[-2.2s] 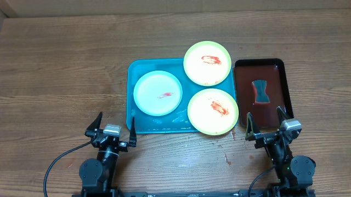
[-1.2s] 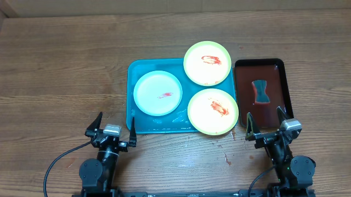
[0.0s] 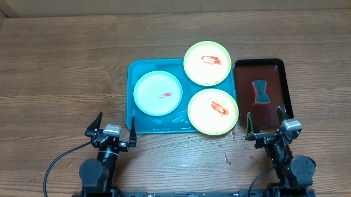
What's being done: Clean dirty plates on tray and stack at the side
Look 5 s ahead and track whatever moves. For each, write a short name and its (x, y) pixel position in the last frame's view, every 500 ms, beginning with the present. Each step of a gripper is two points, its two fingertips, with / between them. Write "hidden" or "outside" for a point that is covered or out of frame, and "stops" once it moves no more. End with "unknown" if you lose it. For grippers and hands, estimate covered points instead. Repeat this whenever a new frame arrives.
robot's left gripper: (103, 113)/(132, 118) (103, 113)/(132, 118) (103, 113)/(132, 118) (103, 113)/(132, 118) (103, 113)/(132, 118) (103, 113)/(132, 118) (103, 113)/(132, 118) (110, 113)/(139, 122) (106, 95)/(135, 103) (117, 80)/(142, 83) (119, 80)/(141, 78)
robot's right gripper: (249, 114)/(277, 108) (249, 114)/(277, 108) (249, 114)/(277, 108) (249, 114)/(277, 108) (249, 114)/(277, 108) (249, 114)/(277, 108) (249, 114)/(277, 108) (249, 114)/(276, 110) (257, 99)/(287, 98) (253, 80)/(282, 84) (249, 83)/(276, 88)

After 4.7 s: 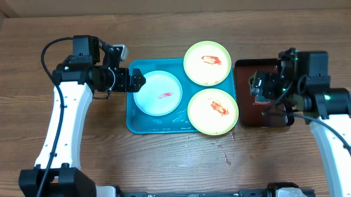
robot's left gripper: (122, 80)/(144, 80) (117, 81)/(138, 78) (123, 85)/(137, 83) (124, 85)/(136, 83) (124, 85)/(136, 83) (124, 85)/(136, 83) (124, 85)/(136, 83) (125, 85)/(135, 83) (124, 84)/(135, 83) (127, 86)/(139, 85) (132, 93)/(139, 92)

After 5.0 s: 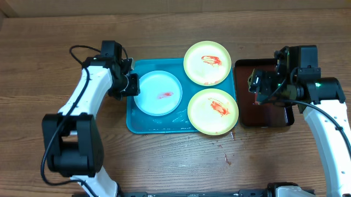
teal and red sponge: (261, 92) (261, 92) (261, 92) (261, 92) (261, 92) (259, 94) (260, 95) (266, 75) (260, 88) (252, 82) (243, 76)
robot's right gripper: (249, 81)/(277, 86) (247, 81)/(274, 86) (264, 84)/(275, 88) (257, 89)/(267, 91) (258, 89)/(267, 91) (258, 95)/(262, 95) (262, 98)/(262, 98) (269, 75)/(269, 75) (262, 93)/(262, 93) (261, 97)/(261, 97) (259, 89)/(259, 89)

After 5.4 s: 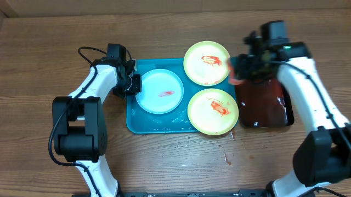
light blue plate: (160, 91) (160, 92) (160, 92) (160, 92) (162, 95) (163, 95) (164, 93) (166, 92) (168, 90) (168, 91) (167, 96)
teal and red sponge: (236, 71) (210, 81) (184, 91) (171, 93) (170, 97) (170, 94) (171, 89) (174, 88) (178, 86) (167, 83) (163, 94)
robot's left gripper: (138, 91)/(138, 91) (138, 91)/(138, 91) (138, 93)/(138, 93) (138, 94)/(139, 94) (140, 95)/(140, 95) (143, 95)/(143, 95) (141, 94)/(142, 94) (144, 94)/(145, 94) stops
robot's right gripper: (233, 72)/(233, 72) (177, 88)/(177, 88) (177, 93)/(177, 93) (170, 93)/(170, 93) (164, 102)/(164, 102) (176, 92)/(176, 92) (156, 99)/(156, 99) (173, 104)/(173, 104) (183, 87)/(183, 87) (164, 82)/(164, 82) (162, 98)/(162, 98)

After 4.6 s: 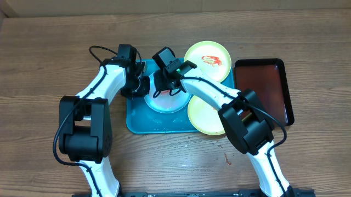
light blue plate: (168, 91) (167, 97) (166, 97) (165, 98) (165, 99) (167, 98) (157, 91) (146, 81) (141, 72) (137, 66) (144, 74)
teal and red sponge: (164, 83) (163, 97) (164, 98) (166, 99) (167, 100) (175, 91) (205, 74) (232, 61) (236, 62) stops
robot's left gripper: (145, 94)/(145, 94) (145, 95)/(145, 95) (145, 95)/(145, 95) (144, 94)/(144, 94) (143, 94)/(143, 94) (145, 95)/(145, 95) (138, 89)/(138, 89) (114, 80)/(114, 80) (120, 78)/(120, 78) (121, 69)/(121, 69) (126, 78)/(127, 78)
robot's right gripper: (162, 84)/(162, 84) (165, 101)/(165, 101) (186, 89)/(187, 89) (182, 90)/(182, 90) (164, 103)/(164, 103) (165, 104)/(165, 104) (209, 65)/(209, 65) (236, 62)/(236, 62) (238, 63)/(238, 63) stops

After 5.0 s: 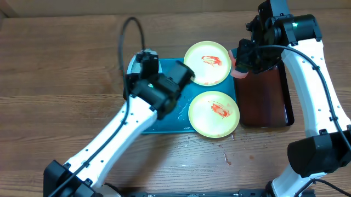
light blue plate: (144, 74) (128, 86) (76, 93) (89, 101) (94, 97) stops
yellow-green plate with red smear: (207, 63) (207, 63) (207, 63) (207, 63) (207, 63) (207, 63) (207, 63) (207, 63) (207, 63) (209, 65) (197, 65)
robot's left gripper: (126, 78)/(127, 78) (98, 90)/(99, 90) (58, 110)/(58, 110) (74, 119)/(74, 119) (75, 107)/(84, 98) (121, 90)/(133, 85) (167, 64)/(182, 64) (181, 56)/(194, 57) (181, 62)/(189, 63) (187, 63)/(187, 63) (172, 63)/(172, 63)

